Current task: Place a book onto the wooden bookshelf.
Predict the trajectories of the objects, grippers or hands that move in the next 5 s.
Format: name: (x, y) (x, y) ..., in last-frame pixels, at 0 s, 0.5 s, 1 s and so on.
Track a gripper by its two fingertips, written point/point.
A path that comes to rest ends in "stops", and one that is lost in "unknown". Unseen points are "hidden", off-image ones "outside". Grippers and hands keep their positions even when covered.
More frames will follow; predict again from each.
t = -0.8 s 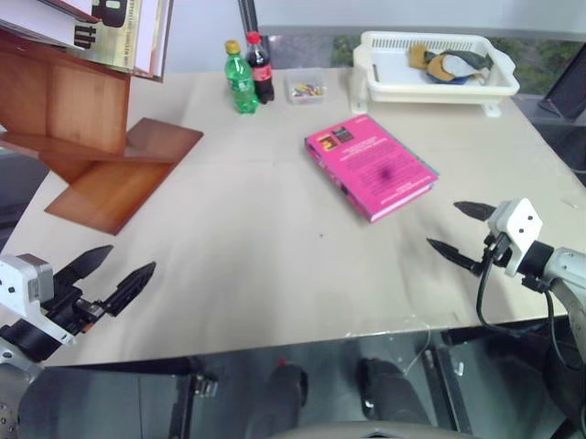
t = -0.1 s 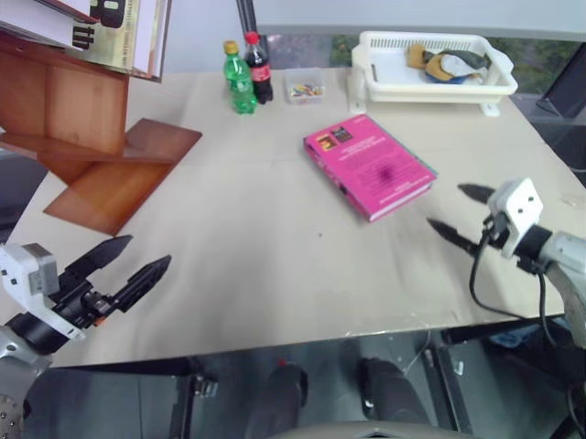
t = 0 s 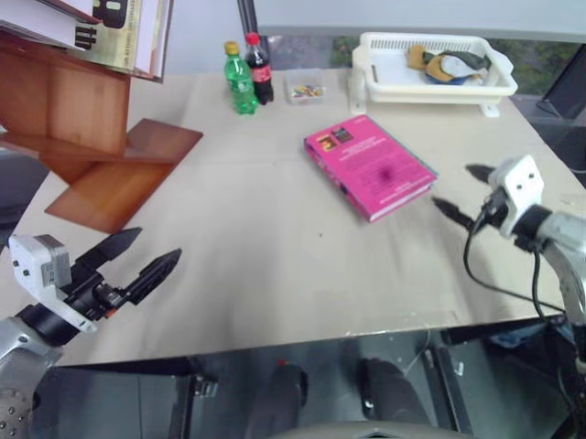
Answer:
pink hardcover book: (370, 166) (367, 165) (353, 167) (346, 168) (351, 168) (351, 168) (351, 168) (334, 157) (289, 135) (231, 124) (126, 141)
teal hardcover book: (375, 169) (371, 168) (357, 168) stops
wooden bookshelf: (84, 128) (74, 130) (67, 132) (73, 131) (81, 129) (83, 128) (85, 127) (86, 126) (87, 125) (86, 125) (79, 128)
left gripper: (142, 229)/(181, 249) (209, 215)/(243, 232) (245, 215)/(274, 224) (262, 210)/(277, 210) (284, 199)/(290, 193) (300, 193)/(306, 184) (315, 188)/(322, 175) (298, 182)/(304, 175) (241, 169)/(249, 170) (169, 155)/(178, 166) (92, 145)/(97, 164)
right gripper: (465, 166)/(431, 198) (440, 160)/(425, 183) (416, 165)/(409, 180) (422, 162)/(411, 178) (444, 168)/(421, 199) (434, 179)/(405, 216) (423, 190)/(390, 233) (413, 193)/(381, 238) (401, 189)/(373, 235) (390, 185)/(367, 231) (384, 179)/(365, 226)

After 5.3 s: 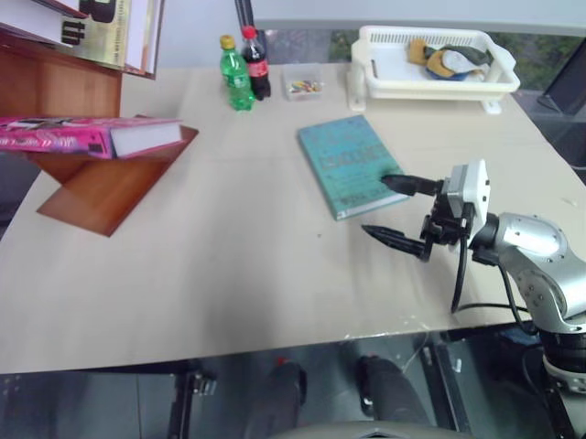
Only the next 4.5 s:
pink hardcover book: (69, 136) (57, 132) (74, 138) (99, 148) (82, 149) (72, 139) (47, 128) (16, 128) (17, 144) (23, 145)
teal hardcover book: (353, 167) (349, 166) (357, 168) (367, 169) (353, 169) stops
wooden bookshelf: (76, 128) (71, 130) (87, 124) (106, 116) (87, 127) (87, 125) (82, 128) (67, 132) (55, 132) (49, 133)
left gripper: outside outside outside outside (171, 191)/(205, 194) (154, 179)/(186, 180) (119, 139)/(150, 135) (84, 108)/(115, 101) (105, 141)/(132, 138) (117, 173)/(158, 181)
right gripper: (380, 179)/(361, 226) (379, 180)/(360, 226) (375, 179)/(356, 226) (370, 175)/(352, 224) (378, 177)/(359, 223) (381, 174)/(359, 220) (381, 173)/(358, 218) (378, 169)/(356, 215) (374, 164)/(353, 213) (367, 154)/(349, 206)

